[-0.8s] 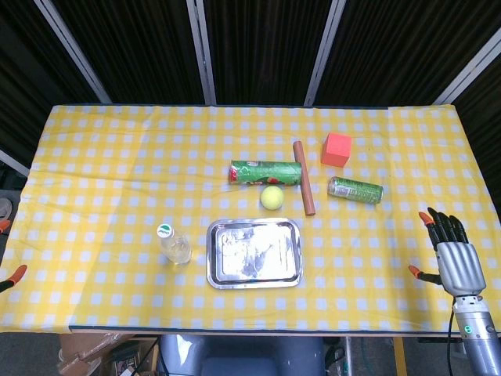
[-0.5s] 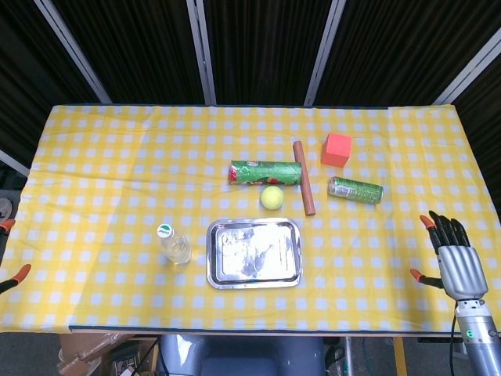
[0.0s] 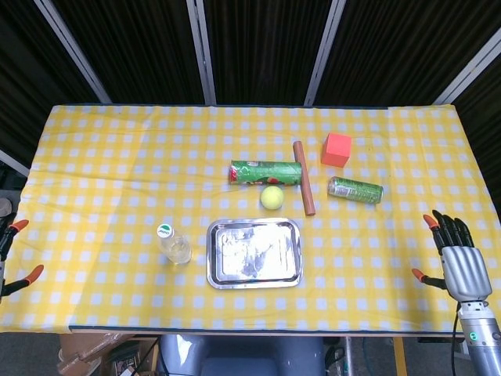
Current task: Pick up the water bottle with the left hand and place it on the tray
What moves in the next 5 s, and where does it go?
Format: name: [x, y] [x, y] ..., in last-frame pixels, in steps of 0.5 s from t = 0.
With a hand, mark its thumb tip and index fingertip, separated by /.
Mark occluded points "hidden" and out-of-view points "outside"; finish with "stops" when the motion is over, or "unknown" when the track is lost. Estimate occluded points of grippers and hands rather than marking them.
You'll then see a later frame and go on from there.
clear plastic water bottle: [175, 245] [175, 245] [175, 245] [177, 244] [189, 237] [210, 236] [202, 239] [182, 240] [189, 241] [192, 230] [164, 230]
left hand: [43, 266]/[29, 221] [96, 266]/[85, 218] [164, 263]/[161, 218] [183, 259]/[183, 231] [203, 252]/[204, 231] [226, 253]/[229, 229] [218, 258]/[222, 233] [197, 260]/[201, 238] [204, 262]/[208, 239] [207, 253]/[213, 227] [179, 248]/[183, 227]
right hand: [413, 269]/[423, 215] [409, 269]/[420, 215] [408, 270]/[417, 216] [408, 271]/[418, 216] [409, 271]/[419, 216] [407, 271]/[417, 217] [406, 272]/[416, 217] [406, 272]/[415, 218] [404, 273]/[413, 219] stops

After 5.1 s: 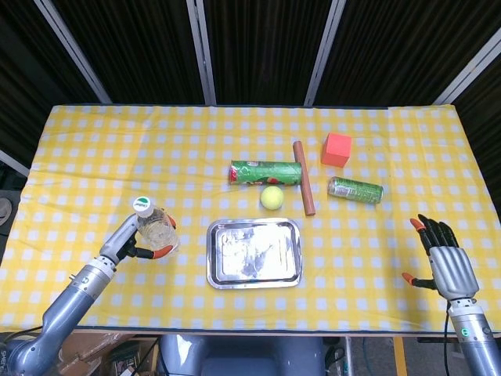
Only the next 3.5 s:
clear plastic water bottle: [157, 230] [229, 241] [236, 254] [118, 234] [207, 241] [248, 240] [252, 241] [251, 249]
left hand: [172, 247]/[175, 227] [242, 259]/[247, 236] [246, 273]/[245, 241] [138, 250]/[138, 228] [219, 258]/[218, 235] [258, 252]/[250, 225] [262, 257]/[259, 230] [258, 269]/[254, 229]
right hand: [402, 273]/[410, 219] [402, 273]/[410, 218] [400, 274]/[408, 219] [398, 273]/[405, 219] [402, 272]/[412, 216] [409, 270]/[423, 215] stops

